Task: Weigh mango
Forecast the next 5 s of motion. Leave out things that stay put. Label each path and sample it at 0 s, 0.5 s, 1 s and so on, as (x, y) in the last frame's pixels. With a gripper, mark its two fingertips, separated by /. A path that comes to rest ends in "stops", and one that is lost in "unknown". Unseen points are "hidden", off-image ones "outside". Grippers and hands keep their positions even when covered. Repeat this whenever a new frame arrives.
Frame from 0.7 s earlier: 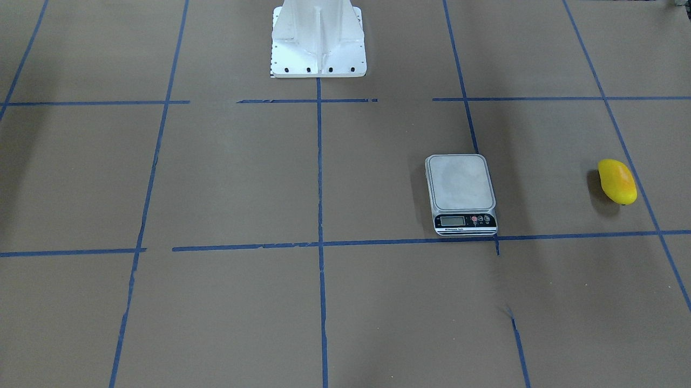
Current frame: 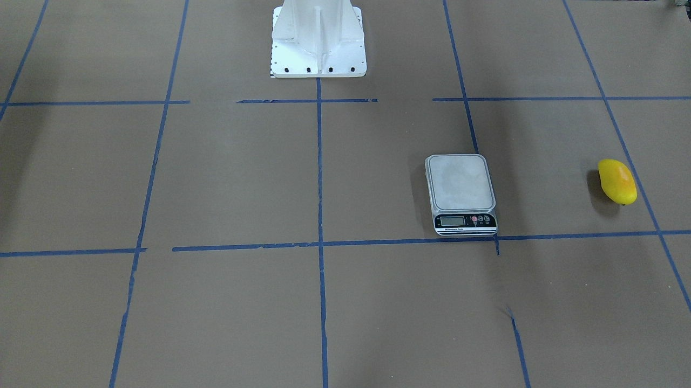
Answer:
yellow mango: (618, 182) (618, 182) (618, 182) (618, 182) (618, 182) (618, 182) (617, 182) (615, 179) (608, 169) (574, 169) (519, 177)
robot's left gripper: outside outside (690, 153)/(655, 154) (652, 162)/(619, 163) (637, 169)/(604, 168) (629, 178)/(596, 177) (628, 179)/(596, 178) (621, 179)/(600, 179) (614, 164)/(592, 163) (592, 167)/(566, 169) (515, 176)/(492, 179)

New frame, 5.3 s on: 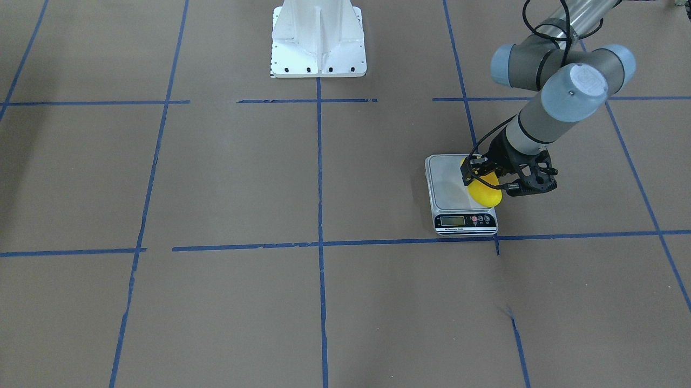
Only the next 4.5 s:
robot's left gripper: (490, 179)/(468, 181) (487, 182)/(463, 185) (501, 180)/(466, 183) (580, 179)/(537, 179) outside/(671, 160) outside outside stops

